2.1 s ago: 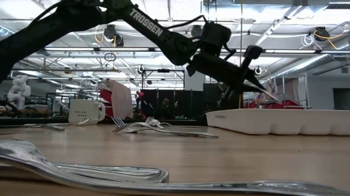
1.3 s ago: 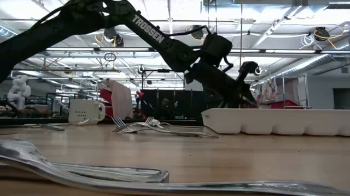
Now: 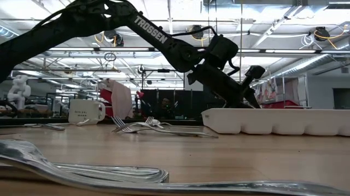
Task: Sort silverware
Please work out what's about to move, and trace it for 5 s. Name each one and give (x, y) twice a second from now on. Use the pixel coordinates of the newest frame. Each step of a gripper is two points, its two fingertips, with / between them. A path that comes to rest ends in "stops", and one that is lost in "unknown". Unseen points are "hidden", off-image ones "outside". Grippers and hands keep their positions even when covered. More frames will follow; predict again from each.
robot's left gripper: (263, 113)/(264, 112) (263, 114)/(267, 108) (260, 117)/(269, 104) (257, 116)/(265, 103) (269, 91)/(273, 76) (262, 35)/(263, 19) (182, 60)/(187, 58) (141, 90)/(140, 91) (135, 109)/(130, 110) (134, 126)/(127, 127) (132, 133)/(131, 134)

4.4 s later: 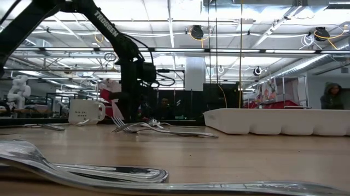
silver knife: (138, 125) (138, 125) (139, 124) (146, 115) (169, 92) (198, 74) (228, 74) (247, 81) (265, 88) (269, 96) hidden
robot's left gripper: (134, 122)/(127, 123) (133, 133)/(132, 133) (134, 126)/(134, 126) (144, 118)/(143, 118) (180, 86)/(179, 87) (202, 71)/(201, 72) (228, 78)/(227, 79) (254, 74)/(253, 76) (268, 86)/(267, 87) (272, 97)/(271, 99) (271, 117)/(270, 118)

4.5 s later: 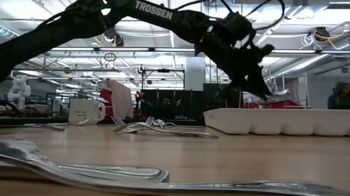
robot's left gripper: (272, 97)/(271, 99) (271, 117)/(270, 118) (275, 115)/(270, 120) (281, 102)/(274, 110) (204, 55)/(206, 57) (163, 57)/(162, 56) (153, 84)/(152, 80) (124, 115)/(122, 113) (166, 91)/(166, 87) (155, 98)/(150, 96) (149, 117)/(142, 119)

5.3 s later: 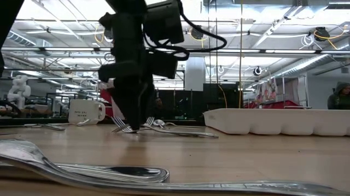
silver fork: (165, 131) (168, 125) (185, 87) hidden hidden hidden hidden hidden hidden hidden (238, 47)
robot's left gripper: (142, 129)/(134, 132) (144, 124)/(142, 125) (160, 86)/(158, 87) (175, 38)/(177, 42) (173, 7)/(179, 11) outside outside outside outside (201, 15)/(220, 17) (184, 12)/(198, 14)
robot's right gripper: outside outside outside (258, 14)/(257, 22) outside outside outside outside outside (226, 2)/(226, 2) (229, 49)/(229, 49)

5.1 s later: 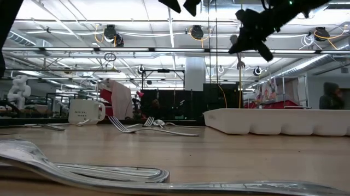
silver fork: (237, 51) (238, 77) (241, 92) (246, 102) hidden hidden hidden hidden hidden hidden hidden
robot's left gripper: (182, 11)/(196, 14) (176, 17)/(190, 21) (175, 18)/(188, 22) (175, 18)/(188, 22) (175, 18)/(188, 22) (174, 18)/(188, 23) (172, 43)/(187, 44) (138, 88)/(153, 89) (139, 114)/(155, 111) (139, 125)/(155, 121) (143, 131)/(155, 127)
robot's right gripper: (229, 53)/(229, 53) (232, 75)/(232, 75) (232, 88)/(232, 88) (233, 105)/(233, 105) (242, 112)/(239, 110) (252, 118)/(242, 112) (236, 46)/(236, 44) (267, 19)/(271, 19) (270, 24)/(274, 25) stops

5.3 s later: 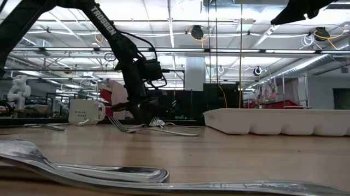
silver fork: (144, 125) (144, 124) (155, 100) (200, 53) (227, 72) (236, 86) (238, 98) (238, 107) hidden hidden hidden
robot's left gripper: (145, 130)/(148, 129) (145, 125)/(146, 125) (158, 99)/(158, 99) (212, 55)/(212, 55) (237, 74)/(237, 74) (246, 86)/(246, 86) (241, 98)/(241, 98) (243, 108)/(243, 108) (241, 111)/(243, 108) (240, 112)/(244, 104) (238, 64)/(240, 55)

